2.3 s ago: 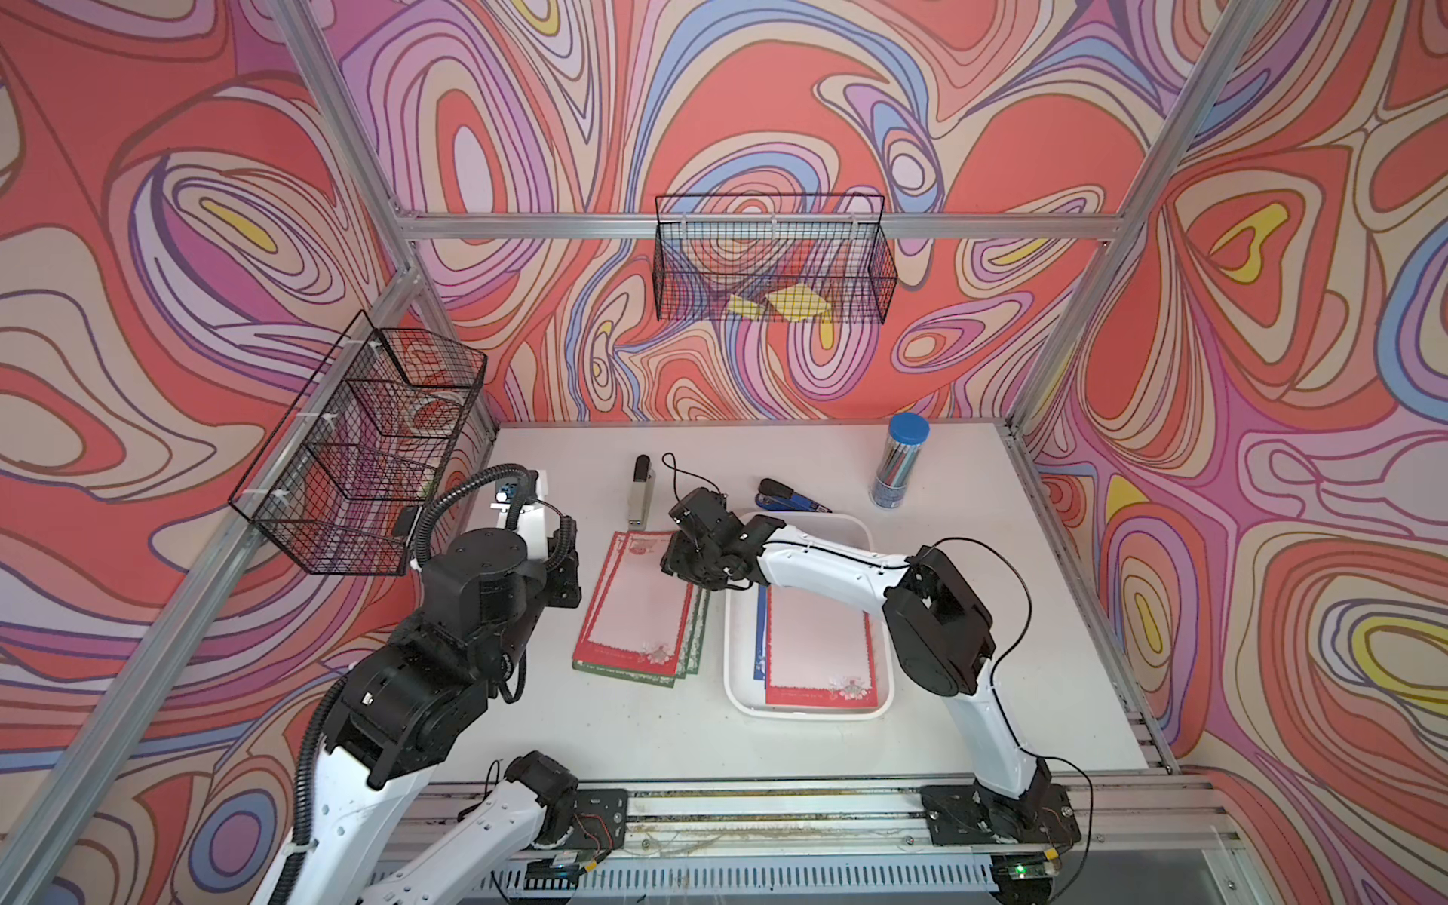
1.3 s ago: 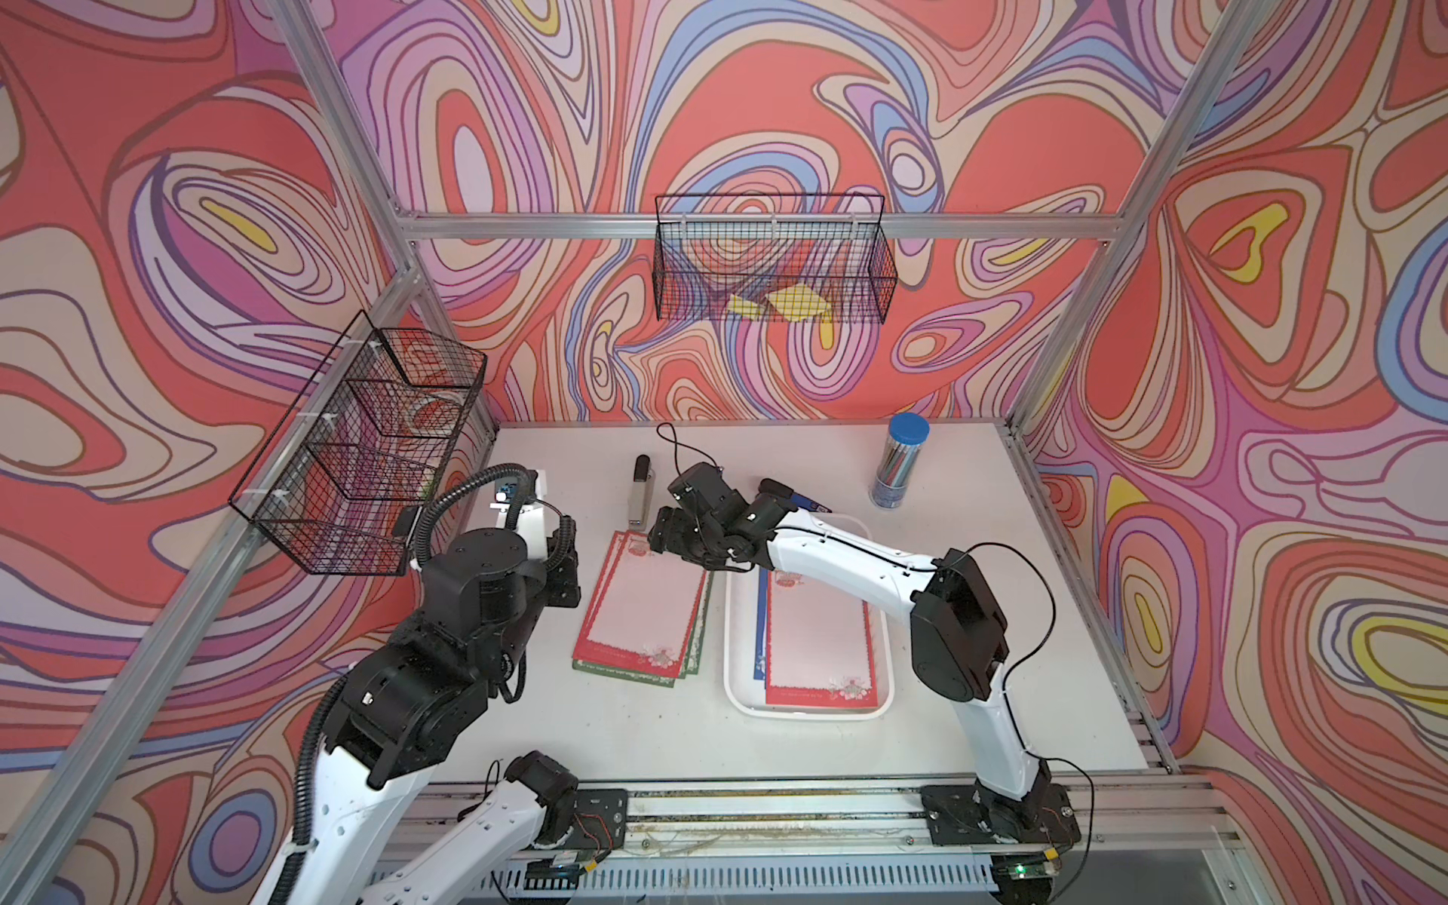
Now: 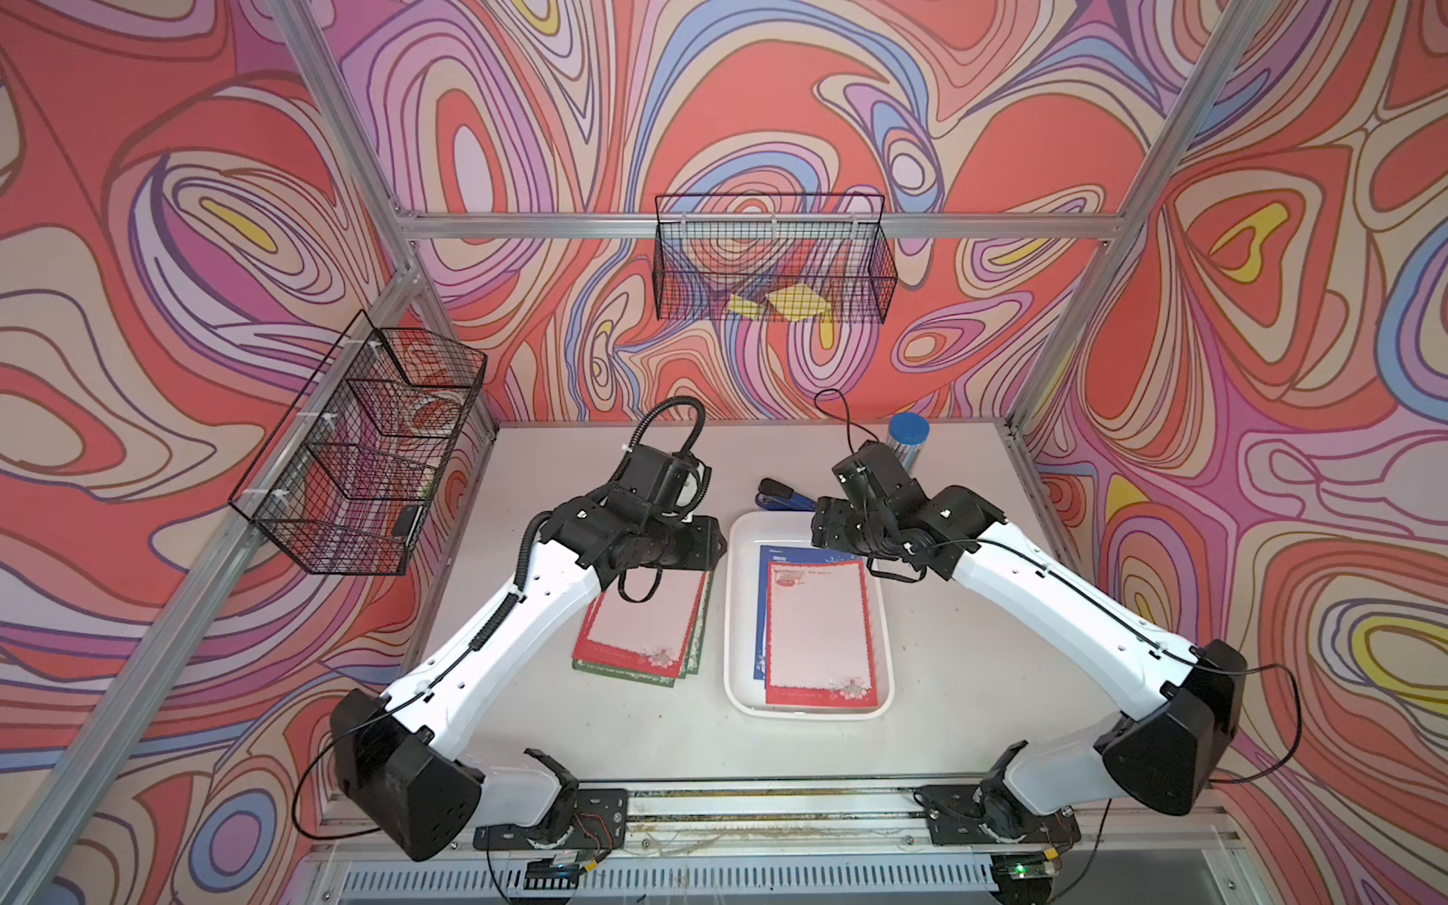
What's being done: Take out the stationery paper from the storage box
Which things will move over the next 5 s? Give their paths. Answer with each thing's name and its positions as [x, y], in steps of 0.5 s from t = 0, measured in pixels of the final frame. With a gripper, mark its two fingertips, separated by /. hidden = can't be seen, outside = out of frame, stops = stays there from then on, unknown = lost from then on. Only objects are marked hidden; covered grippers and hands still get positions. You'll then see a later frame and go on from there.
robot's left gripper: [700, 547]/[725, 547] [754, 593]/[780, 593] [758, 608]/[790, 606] [759, 617]/[792, 614] [767, 619]/[797, 616] [766, 619]/[794, 616] [759, 616]/[790, 614] [756, 604]/[788, 605] [749, 610]/[782, 612] [758, 615]/[787, 616] [767, 618]/[790, 615]
robot's right gripper: [814, 523]/[859, 532] [821, 570]/[866, 575] [847, 569]/[892, 577] [849, 579]/[893, 589] [841, 592]/[878, 606] stops

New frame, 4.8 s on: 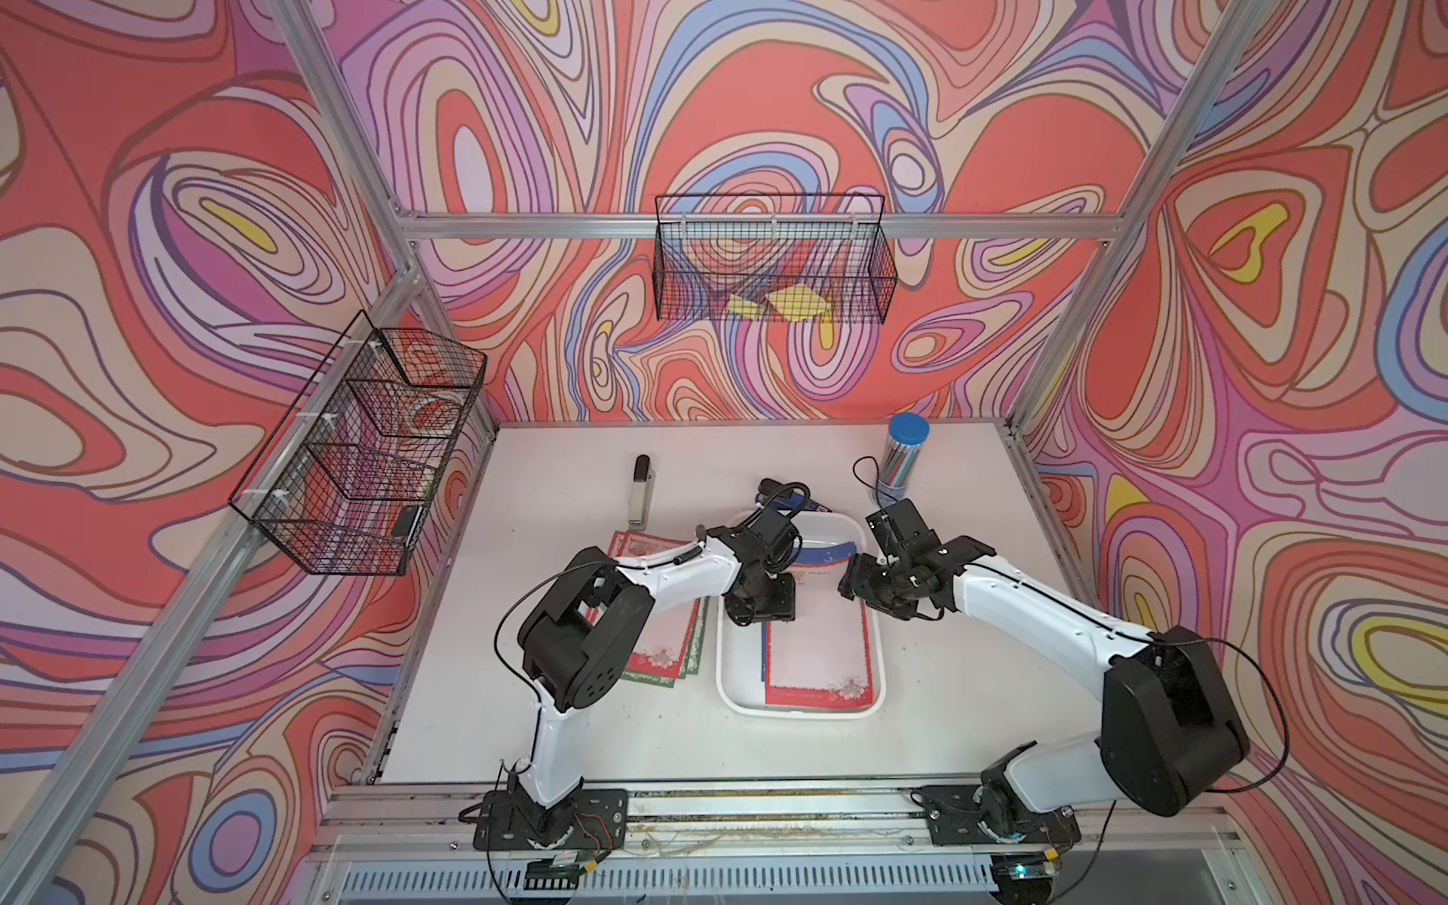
red-bordered stationery sheet: [817, 636] [821, 638] [830, 638] [836, 639] [830, 623] [814, 572] [799, 520] [667, 527] [633, 575] [633, 579] [635, 590]
robot's left gripper: [767, 618]/[794, 617] [774, 618]/[788, 615] [785, 613]/[795, 611] [790, 624]/[799, 621] [791, 624]/[800, 622] [786, 593]/[813, 589] [674, 495]/[706, 490] [558, 522]/[597, 517] [536, 540]/[577, 536] [539, 546]/[580, 542] [543, 553]/[583, 550]
robot's right gripper: [839, 587]/[873, 601] [838, 586]/[871, 600] [839, 588]/[870, 601] [851, 594]/[869, 600] [855, 588]/[862, 591] [858, 568]/[859, 568] [818, 486]/[818, 486] [690, 492]/[691, 492] [653, 544]/[654, 544] [657, 546]/[658, 546] [664, 555]/[675, 563]

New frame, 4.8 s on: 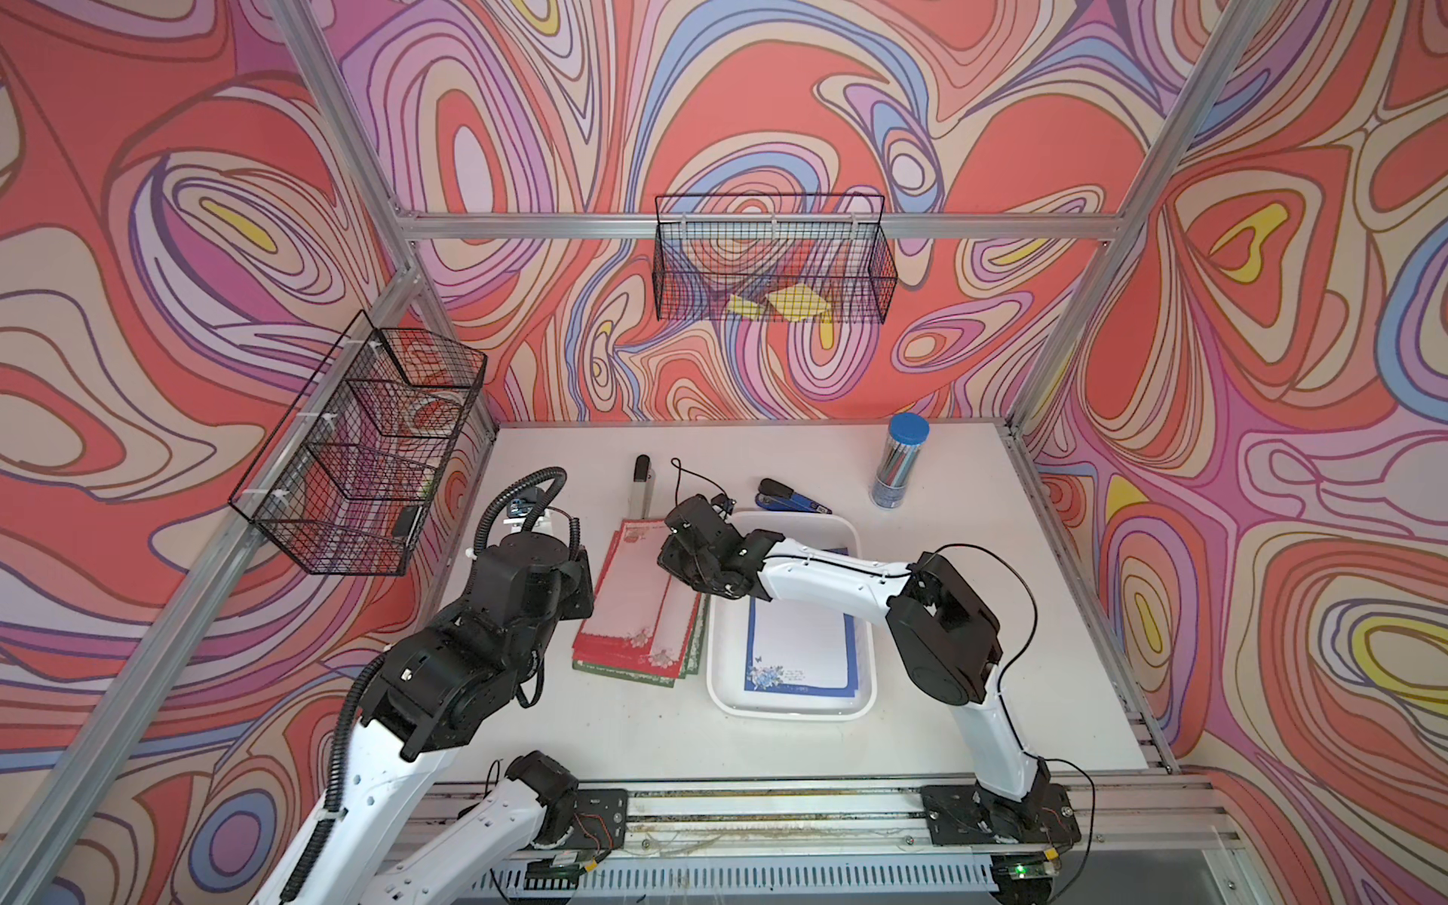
robot's left gripper: [543, 552]/[583, 549] [543, 553]/[583, 549] [554, 550]/[594, 548] [600, 538]/[637, 539] [670, 537]/[703, 536] [731, 576]/[762, 576] [780, 614]/[809, 615] [773, 617]/[800, 620] [749, 617]/[776, 618] [761, 569]/[790, 568] [699, 573]/[732, 571]
robot's right gripper: [664, 555]/[669, 558] [669, 547]/[686, 559] [678, 518]/[699, 530] [723, 463]/[751, 471] [816, 459]/[848, 463] [823, 523]/[850, 524] [845, 550]/[866, 553] [845, 550]/[868, 554] [846, 554]/[871, 558] [832, 575]/[851, 580] [822, 593]/[843, 599]

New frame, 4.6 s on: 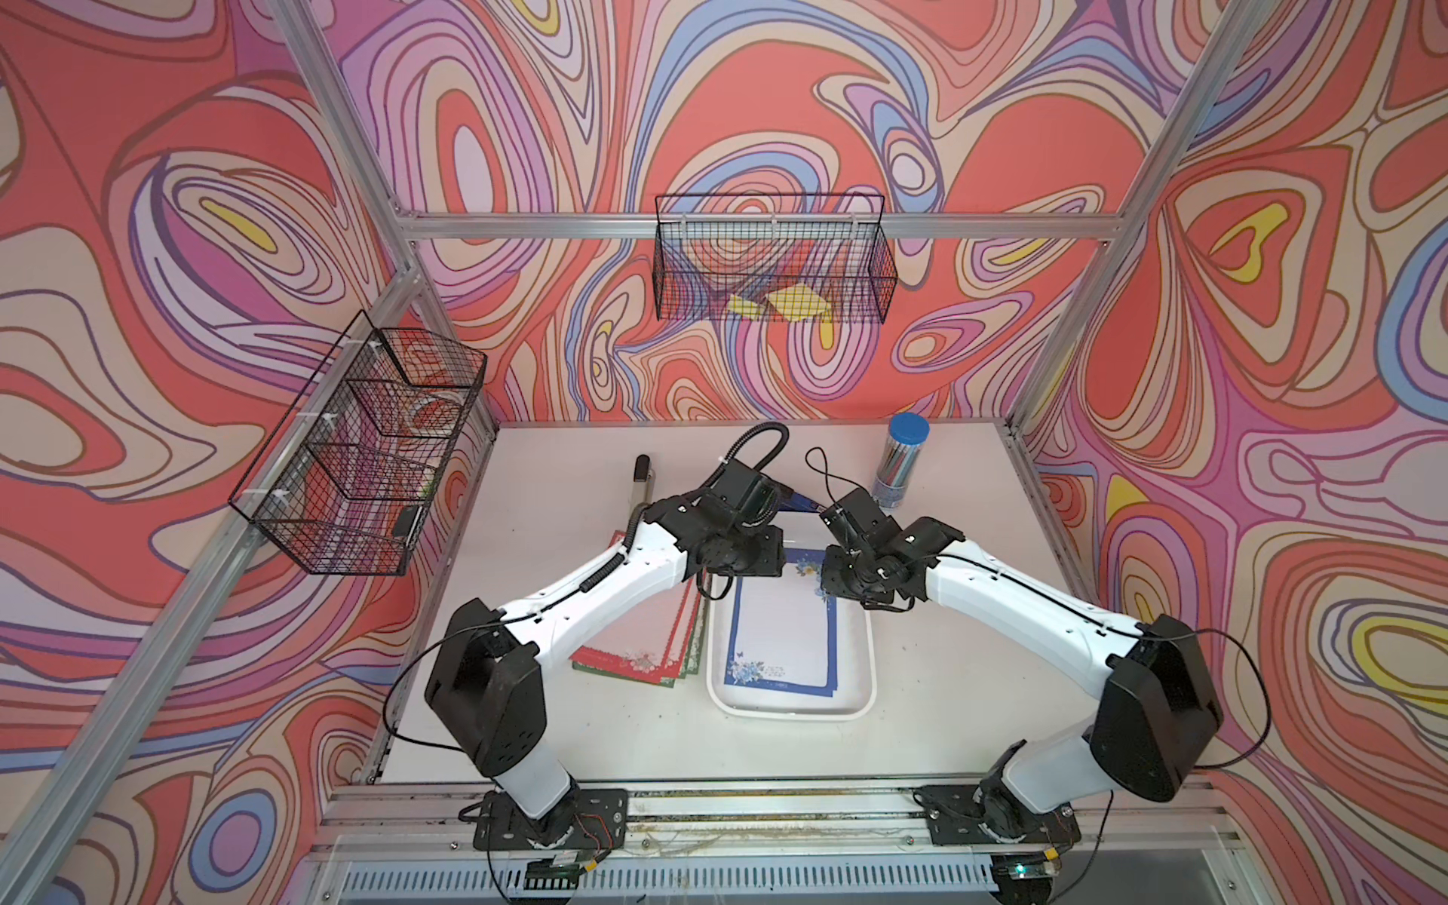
robot's left gripper: [752, 558]/[783, 558] [698, 578]/[731, 577] [704, 593]/[736, 592] [708, 601]/[736, 600] [708, 598]/[720, 597] stops
robot's right gripper: [829, 579]/[847, 583] [821, 596]/[841, 602] [817, 609]/[840, 616] [813, 611]/[836, 619] [811, 611]/[834, 619] [809, 611]/[833, 620] [808, 610]/[835, 620] [812, 613]/[837, 621] [809, 613]/[821, 617] [800, 611]/[806, 613] [795, 618]/[801, 620]

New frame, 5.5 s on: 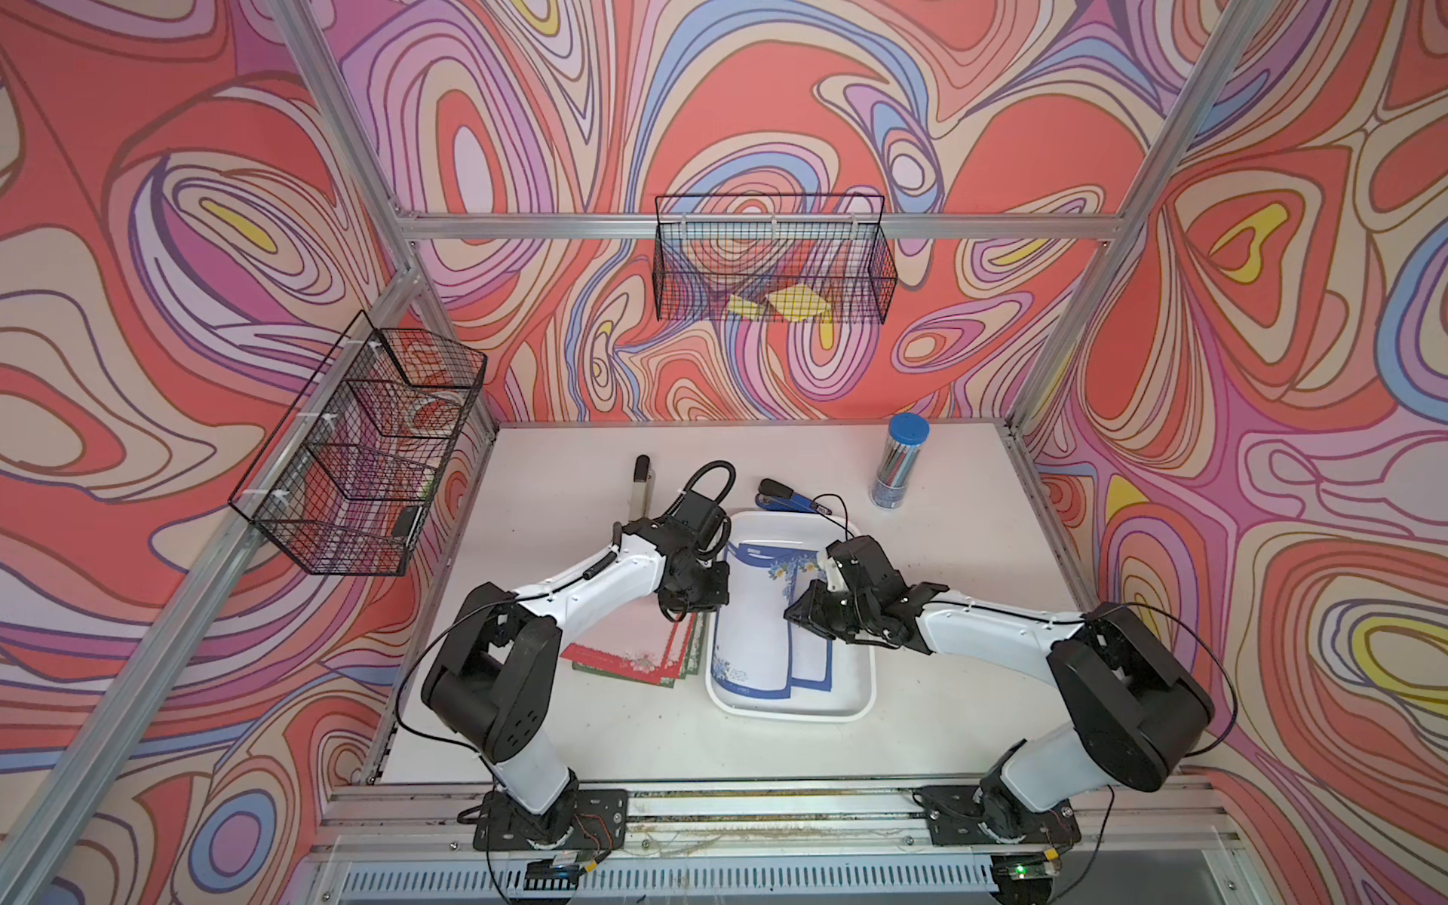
blue floral stationery sheet: [758, 620] [756, 620] [759, 618] [779, 573] [824, 494] [842, 476] [855, 481] [846, 491] [834, 500] [824, 499] [786, 490]
robot's left gripper: [714, 604]/[719, 604] [714, 604]/[719, 604] [714, 604]/[719, 604] [706, 579]/[731, 577] [712, 514]/[741, 523] [769, 507]/[783, 540] [761, 504]/[770, 539] [768, 519]/[764, 553] [767, 529]/[761, 555] [764, 540]/[762, 548] [738, 515]/[738, 516]
robot's right gripper: [785, 614]/[791, 617] [778, 615]/[787, 621] [782, 622]/[782, 622] [796, 568]/[796, 568] [849, 496]/[849, 495] [892, 515]/[893, 514] [916, 524]/[916, 523] [914, 527]/[914, 527] [909, 527]/[909, 527] [897, 530]/[897, 530] [872, 515]/[892, 467]

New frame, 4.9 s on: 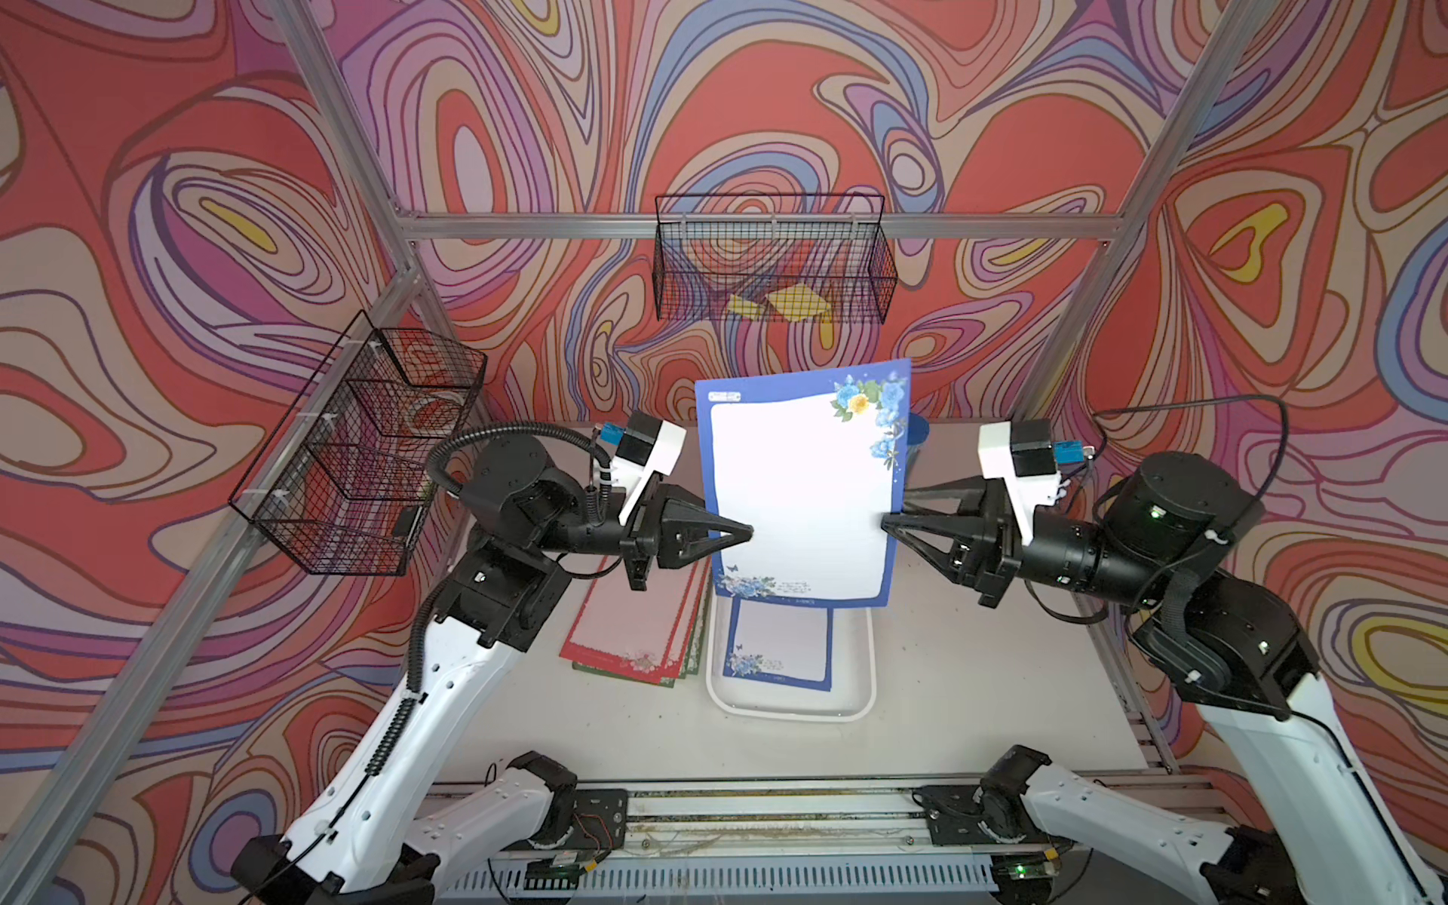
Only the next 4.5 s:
blue floral stationery sheet: [801, 486] [725, 503] [651, 534] [641, 552] [647, 568] [652, 584] [650, 596] [646, 603] stops
robot's left gripper: [749, 530]/[749, 531] [693, 516]/[694, 516] [635, 547]/[635, 547] [634, 558]/[634, 558] [643, 567]/[644, 567] [648, 578]/[649, 578] [627, 589]/[627, 589] [617, 597]/[618, 596] [588, 596]/[605, 597] [543, 576]/[563, 580]
robot's right gripper: [881, 519]/[887, 498] [874, 457]/[915, 419] [852, 455]/[897, 424] [840, 457]/[883, 425] [834, 445]/[874, 409] [828, 450]/[864, 412] [824, 455]/[859, 418] [824, 458]/[858, 422] [821, 459]/[857, 427] [835, 448]/[880, 427]

